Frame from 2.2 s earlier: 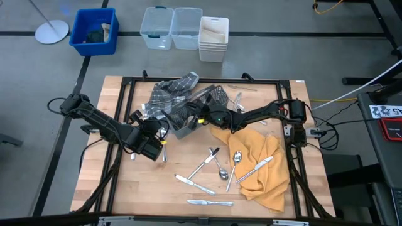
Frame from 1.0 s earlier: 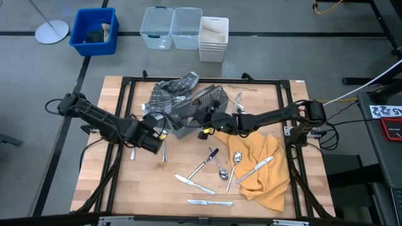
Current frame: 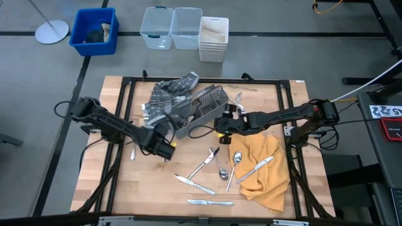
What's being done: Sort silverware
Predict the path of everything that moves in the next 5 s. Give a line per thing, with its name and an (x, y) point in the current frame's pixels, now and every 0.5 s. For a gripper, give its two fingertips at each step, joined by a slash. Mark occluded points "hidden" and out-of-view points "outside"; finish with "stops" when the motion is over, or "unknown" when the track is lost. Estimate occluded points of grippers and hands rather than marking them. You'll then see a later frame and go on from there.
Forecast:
silver spoon: (164, 145) (164, 145) (164, 145) (164, 145) (163, 146) (163, 150) (170, 157) (185, 146) (202, 112) (210, 98) (210, 100)
silver fork: (239, 106) (239, 106) (239, 106) (239, 106) (239, 106) (239, 106) (241, 106) (247, 107) (251, 109) (246, 112) (238, 103)
robot's left gripper: (158, 141)/(159, 141) (158, 140)/(159, 140) (160, 140)/(164, 141) (163, 142)/(166, 143) (163, 143)/(164, 143) (164, 147)/(165, 147) (166, 160)/(166, 160) (190, 142)/(190, 142) (203, 107)/(203, 107) (208, 97)/(209, 97) (211, 99)/(211, 99)
robot's right gripper: (218, 124)/(219, 119) (223, 124)/(224, 119) (226, 124)/(227, 119) (228, 124)/(229, 119) (230, 124)/(231, 119) (238, 116)/(240, 111) (243, 112)/(245, 108) (248, 107)/(250, 102) (251, 104)/(254, 100) (240, 114)/(242, 109) (232, 103)/(234, 98)

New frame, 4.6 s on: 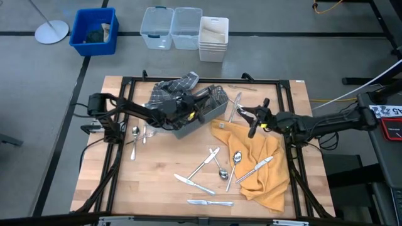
silver spoon: (210, 97) (210, 100) (210, 102) (210, 103) (209, 105) (208, 106) stops
silver fork: (246, 112) (236, 100) (221, 95) (219, 95) (216, 95) (215, 99) (215, 102) stops
robot's left gripper: (209, 96)/(209, 97) (211, 99)/(211, 100) (210, 101)/(211, 102) (210, 101)/(210, 102) (210, 101)/(211, 103) (209, 99)/(211, 104) (209, 103)/(211, 108) (209, 111)/(210, 116) stops
robot's right gripper: (239, 112)/(241, 108) (230, 100)/(232, 96) (216, 95)/(218, 91) (212, 95)/(214, 91) (212, 96)/(214, 92) (216, 94)/(218, 89) (230, 99)/(233, 95) (236, 107)/(239, 104) (236, 111)/(239, 108) stops

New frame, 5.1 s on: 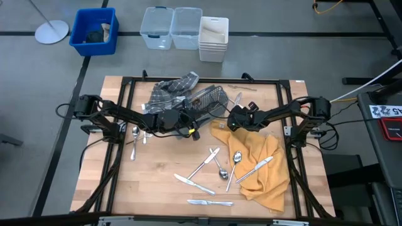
silver spoon: (251, 117) (251, 117) (250, 116) (247, 111) (240, 106) (229, 105) (223, 105) (224, 103) stops
robot's left gripper: (208, 113)/(210, 118) (208, 113)/(210, 118) (207, 111)/(209, 116) (198, 108)/(200, 113) (187, 110)/(189, 115) (187, 110)/(189, 115) (186, 111)/(188, 116) (186, 111)/(188, 115) (184, 113)/(186, 117) (179, 117)/(182, 121) (175, 120)/(178, 123)
robot's right gripper: (237, 113)/(240, 110) (240, 110)/(240, 110) (241, 112)/(241, 112) (241, 107)/(242, 106) (234, 96)/(234, 96) (220, 106)/(220, 105) (209, 108)/(209, 107) (205, 100)/(205, 99) (205, 97)/(205, 97) (204, 99)/(205, 97) (204, 98)/(206, 94)

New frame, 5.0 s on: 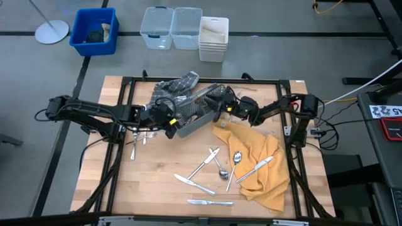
gray cutlery basket: (198, 110) (197, 112) (193, 117) stops
silver spoon: (209, 106) (208, 108) (206, 114) stops
robot's left gripper: (175, 120)/(178, 123) (173, 124)/(176, 127) (169, 125)/(172, 127) (170, 118)/(172, 121) (144, 122)/(147, 124) (137, 126)/(141, 128) (143, 132)/(147, 134) (143, 134)/(146, 137) (136, 140)/(140, 143) (135, 141)/(139, 143) (133, 145)/(138, 146)
robot's right gripper: (204, 98)/(206, 94) (206, 100)/(207, 95) (205, 104)/(206, 99) (205, 104)/(206, 100) (205, 108)/(205, 103) (205, 108)/(205, 103) (205, 108)/(205, 103) (205, 111)/(205, 106) (206, 116)/(205, 111) stops

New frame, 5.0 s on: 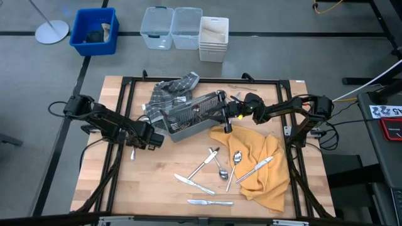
silver spoon: (134, 143) (135, 143) (136, 143) (138, 143) (141, 143) (143, 142) (146, 137) (159, 128) (178, 118) (196, 108) (205, 105)
robot's left gripper: (133, 145)/(138, 146) (134, 143)/(139, 144) (136, 144)/(140, 145) (140, 145)/(140, 145) (142, 144)/(142, 144) (145, 144)/(145, 144) (149, 138)/(149, 138) (168, 129)/(168, 130) (190, 110)/(190, 111) (205, 104)/(205, 104) (206, 105)/(207, 107)
robot's right gripper: (206, 117)/(205, 112) (206, 117)/(205, 112) (207, 118)/(205, 113) (207, 118)/(205, 113) (207, 118)/(205, 113) (210, 107)/(210, 102) (221, 93)/(222, 88) (235, 88)/(237, 85) (245, 85)/(248, 82) (249, 80)/(252, 77) (243, 85)/(245, 82)

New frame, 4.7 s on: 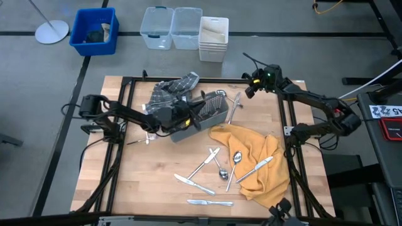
silver spoon: (203, 104) (206, 106) (209, 108) stops
silver fork: (242, 88) (242, 88) (242, 88) (242, 88) (242, 88) (242, 88) (242, 88) (246, 86) (251, 83) (238, 87) (212, 101)
robot's left gripper: (205, 103)/(206, 104) (206, 105)/(207, 107) (206, 105)/(208, 109) (206, 112)/(208, 116) (206, 118)/(208, 122) (206, 118)/(208, 122) (205, 116)/(207, 120) (203, 112)/(205, 116) (184, 106)/(187, 109) (169, 109)/(172, 112) (168, 117)/(170, 120)
robot's right gripper: (245, 81)/(248, 78) (242, 85)/(245, 83) (242, 83)/(245, 80) (239, 79)/(241, 76) (242, 87)/(244, 84) (241, 89)/(242, 86) (242, 88)/(242, 88) (245, 87)/(245, 86) (248, 80)/(248, 80) (233, 83)/(233, 83) (211, 103)/(211, 102)

